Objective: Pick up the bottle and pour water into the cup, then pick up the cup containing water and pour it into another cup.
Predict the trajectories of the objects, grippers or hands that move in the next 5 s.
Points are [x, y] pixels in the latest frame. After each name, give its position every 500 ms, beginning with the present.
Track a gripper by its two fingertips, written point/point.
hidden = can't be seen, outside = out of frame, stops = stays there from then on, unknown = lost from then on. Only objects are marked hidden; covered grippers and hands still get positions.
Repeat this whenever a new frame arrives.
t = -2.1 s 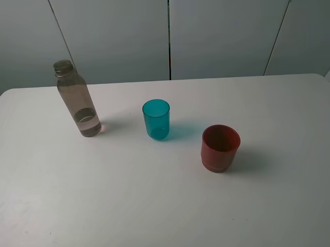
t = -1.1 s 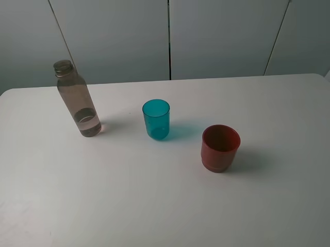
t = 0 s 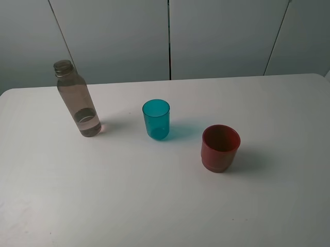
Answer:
black robot gripper: outside outside [24, 96]/[1, 95] [48, 101]/[14, 100] [64, 99]/[31, 97] [75, 94]/[45, 91] [87, 97]/[59, 94] [96, 100]/[71, 96] [107, 102]/[82, 96] stops

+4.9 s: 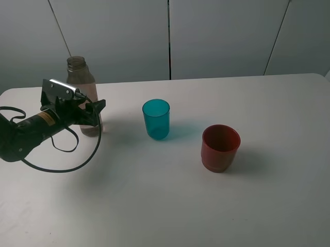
smoky transparent bottle: [85, 98] [83, 94] [80, 86] [87, 105] [101, 105] [104, 96] [106, 87] [108, 84] [110, 83] [112, 85] [115, 81]
black robot gripper: [105, 102]/[85, 97] [103, 100]/[83, 94] [100, 97]/[82, 87] [104, 119]/[91, 98] [111, 120]/[103, 94] [113, 110]/[106, 83] [113, 101]/[108, 73] [114, 98]/[111, 70] [114, 98]/[114, 70] [115, 99]/[119, 73] [116, 96]/[123, 70]

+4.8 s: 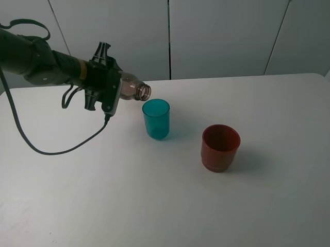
smoky transparent bottle: [114, 81] [116, 80] [117, 80] [117, 77] [118, 70] [118, 69] [119, 68] [120, 67] [120, 66] [122, 64] [124, 59]
black robot gripper: [116, 96]/[122, 70] [117, 95]/[125, 69] [118, 95]/[127, 69] [118, 92]/[127, 66] [119, 85]/[129, 59] [119, 83]/[130, 57] [119, 82]/[132, 56] [119, 80]/[134, 55] [120, 79]/[136, 55] [122, 78]/[138, 52] [128, 74]/[135, 48]

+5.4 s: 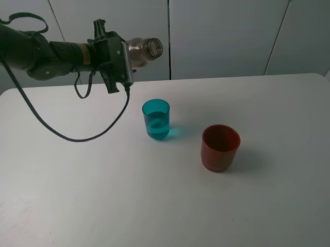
smoky transparent bottle: [124, 56] [90, 52] [90, 74] [90, 86] stops
black robot gripper: [136, 71]/[127, 44] [111, 64]/[90, 56] [110, 81]/[90, 74] [109, 90]/[90, 85] [112, 95]/[90, 86] [103, 51]/[81, 41] [99, 15]/[78, 3] [121, 54]/[102, 41] [131, 102]/[115, 86] [137, 121]/[123, 101] [143, 127]/[133, 105]

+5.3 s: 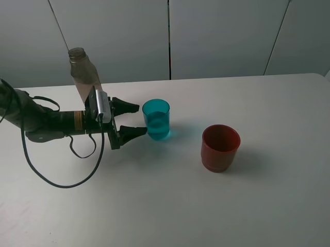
teal translucent cup: [156, 119] [156, 119] [156, 118] [156, 117] [158, 117] [160, 115] [160, 114] [166, 102] [177, 95] [188, 101] [200, 108]
dark red cup: [220, 148] [220, 148] [220, 148] [220, 148] [220, 148] [220, 148] [220, 148] [220, 148] [220, 149] [223, 151] [225, 152]
black robot gripper: [147, 130]/[139, 108] [156, 132]/[149, 110] [161, 127]/[154, 105] [164, 127]/[157, 104] [174, 127]/[166, 105] [176, 123]/[168, 105] [175, 122]/[168, 104] [181, 113]/[174, 92] [191, 110]/[187, 85] [199, 118]/[198, 90] [207, 125]/[208, 96]

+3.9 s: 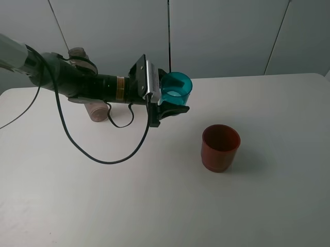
teal translucent cup: [174, 94] [186, 100] [197, 106] [208, 112] [211, 109] [214, 105] [217, 101] [219, 102] [221, 103] [222, 102] [221, 107]
dark red cup: [220, 148] [222, 150] [225, 152] [227, 154] stops
black robot gripper: [189, 108]/[184, 83] [197, 116]/[195, 89] [205, 124]/[206, 95] [213, 131]/[217, 100] [214, 127]/[221, 96] [215, 122]/[225, 91] [216, 118]/[230, 87] [217, 118]/[232, 87] [218, 118]/[233, 88] [219, 117]/[236, 88] [215, 121]/[235, 94]

